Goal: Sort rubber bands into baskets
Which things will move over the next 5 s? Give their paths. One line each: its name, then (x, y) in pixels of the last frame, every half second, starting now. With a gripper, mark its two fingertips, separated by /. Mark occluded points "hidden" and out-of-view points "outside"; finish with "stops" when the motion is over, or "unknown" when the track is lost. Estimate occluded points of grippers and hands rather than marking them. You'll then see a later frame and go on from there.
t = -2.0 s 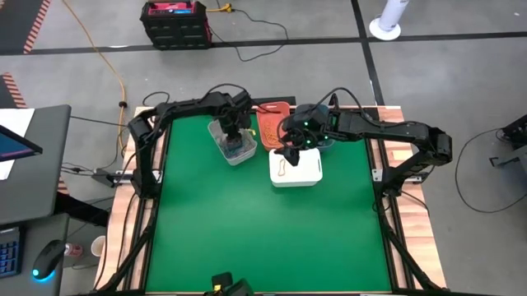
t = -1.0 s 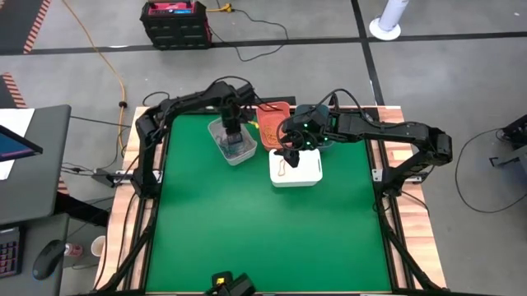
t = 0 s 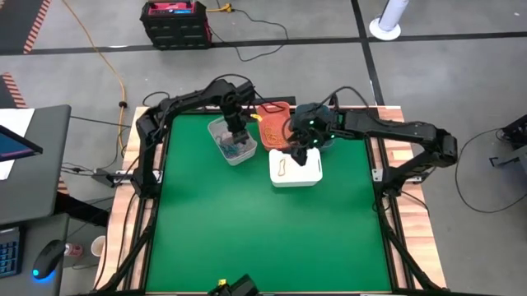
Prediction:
red rubber band: (242, 145) (269, 163) (280, 170) stops
red rubber band: (226, 137) (226, 137) (226, 137) (226, 137) (226, 137) (226, 137) (230, 134) (235, 131) hidden hidden hidden
robot's left gripper: (244, 145)/(244, 145) (281, 158)/(281, 158) (285, 154)/(286, 162) (256, 129)/(258, 136) (228, 111)/(231, 116) (227, 114)/(230, 120) (245, 112)/(247, 119) (248, 100)/(251, 107) (242, 131)/(243, 137) (248, 125)/(249, 132) (243, 131)/(244, 138)
robot's right gripper: (282, 152)/(287, 142) (293, 140)/(297, 130) stops

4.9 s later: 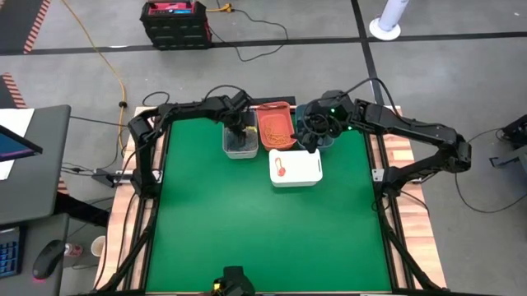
red rubber band: hidden hidden hidden hidden hidden (243, 134) (248, 132) (277, 154) (300, 173) stops
robot's left gripper: (246, 129)/(246, 136) (236, 132)/(235, 139) (244, 122)/(245, 130) (245, 131)/(245, 137) (245, 138)/(245, 138) (247, 129)/(247, 129) (250, 123)/(250, 123) (277, 151)/(277, 151) (285, 156)/(285, 163) (252, 128)/(254, 135) (250, 123)/(251, 129)
robot's right gripper: (291, 136)/(297, 127) (291, 137)/(296, 127) (291, 137)/(296, 127) (291, 139)/(296, 129) (291, 138)/(297, 128) (291, 138)/(297, 128) (291, 138)/(297, 128) (302, 128)/(308, 118) stops

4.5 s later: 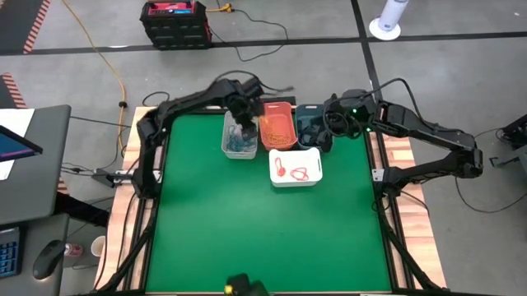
robot's left gripper: (252, 128)/(254, 135) (250, 123)/(251, 129) (252, 126)/(252, 132) (256, 126)/(256, 131) (256, 130)/(256, 130) (256, 126)/(256, 126) (247, 133)/(248, 135) (249, 126)/(250, 133) (248, 124)/(248, 129) (246, 130)/(246, 134) (246, 137)/(246, 137)

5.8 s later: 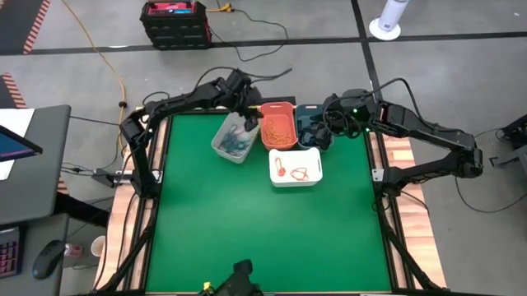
clear plastic basket: (236, 136) (236, 136) (236, 136) (236, 136) (236, 136) (241, 135) (248, 131) stops
robot's left gripper: (263, 116)/(263, 116) (277, 111)/(277, 111) (270, 118)/(272, 125) (226, 120)/(230, 126) (205, 134)/(208, 139) (216, 145)/(219, 150) (230, 144)/(233, 148) (238, 129)/(240, 134) (251, 125)/(253, 128) (251, 122)/(254, 126) (248, 120)/(252, 126)

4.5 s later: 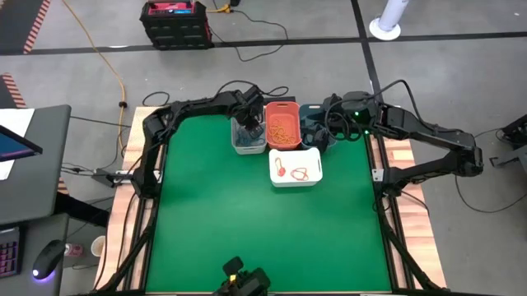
red rubber band: hidden hidden hidden hidden (247, 127) hidden hidden hidden hidden (279, 166) (284, 171)
robot's left gripper: (251, 122)/(254, 126) (248, 120)/(252, 126) (248, 127)/(252, 131) (257, 125)/(257, 125) (259, 121)/(259, 122) (253, 126)/(258, 133) (254, 132)/(254, 132) (255, 125)/(255, 125) (269, 141)/(269, 141) (288, 161)/(288, 161) (287, 162)/(288, 168)

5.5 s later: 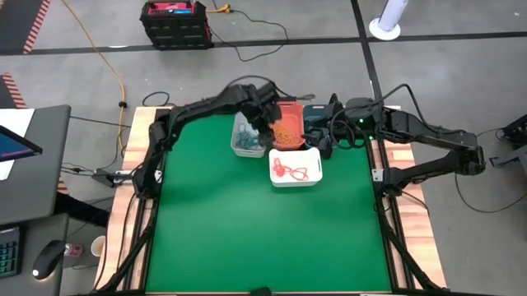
robot's left gripper: (271, 133)/(273, 141) (246, 128)/(249, 134) (250, 128)/(252, 135) (246, 137)/(247, 143) (250, 137)/(250, 137) (252, 123)/(252, 123) (255, 119)/(255, 119) (247, 119)/(251, 126) (252, 136)/(257, 140) (250, 134)/(254, 139) (250, 141)/(253, 145)

